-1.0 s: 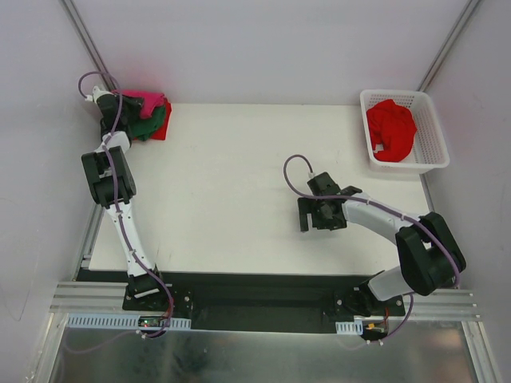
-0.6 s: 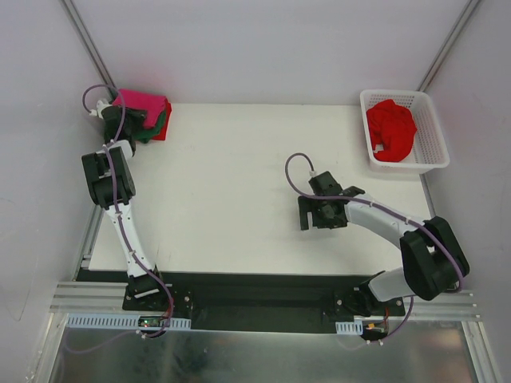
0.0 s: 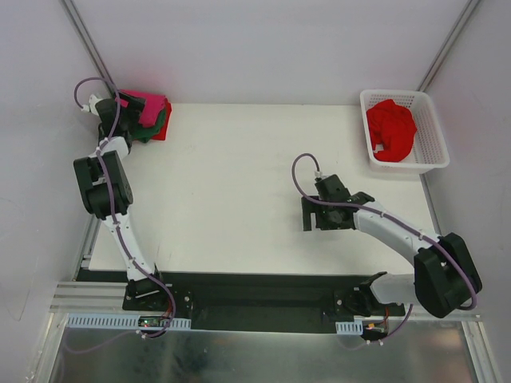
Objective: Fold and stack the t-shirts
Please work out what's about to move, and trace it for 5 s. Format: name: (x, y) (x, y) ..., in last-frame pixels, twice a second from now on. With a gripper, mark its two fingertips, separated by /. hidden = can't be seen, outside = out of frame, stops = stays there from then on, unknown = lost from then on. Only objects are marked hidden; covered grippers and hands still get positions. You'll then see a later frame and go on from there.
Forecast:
robot's left gripper: (135, 119)/(144, 98) (130, 130)/(141, 108) (132, 89)/(132, 89) (136, 87)/(136, 87) (132, 97)/(132, 97) (124, 111)/(124, 111) (127, 115)/(128, 114) (130, 107)/(131, 107) (152, 111)/(152, 111) (155, 118)/(155, 118) (156, 120)/(156, 120)

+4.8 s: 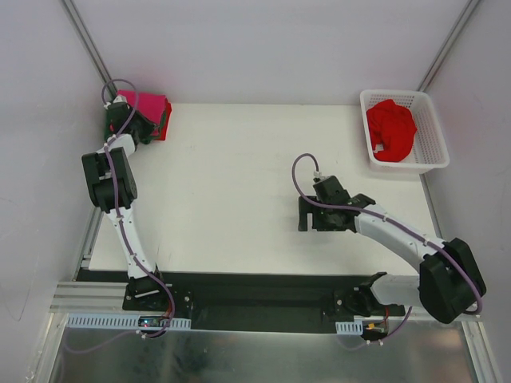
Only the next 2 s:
robot's left gripper: (157, 124)/(157, 124) (152, 100)/(153, 99) (138, 110)/(160, 96) (157, 159)/(182, 152) (159, 182)/(186, 177)
robot's right gripper: (300, 228)/(325, 228) (301, 226)/(327, 226) (302, 224)/(328, 223) (306, 227)/(332, 224) (309, 225)/(336, 222)

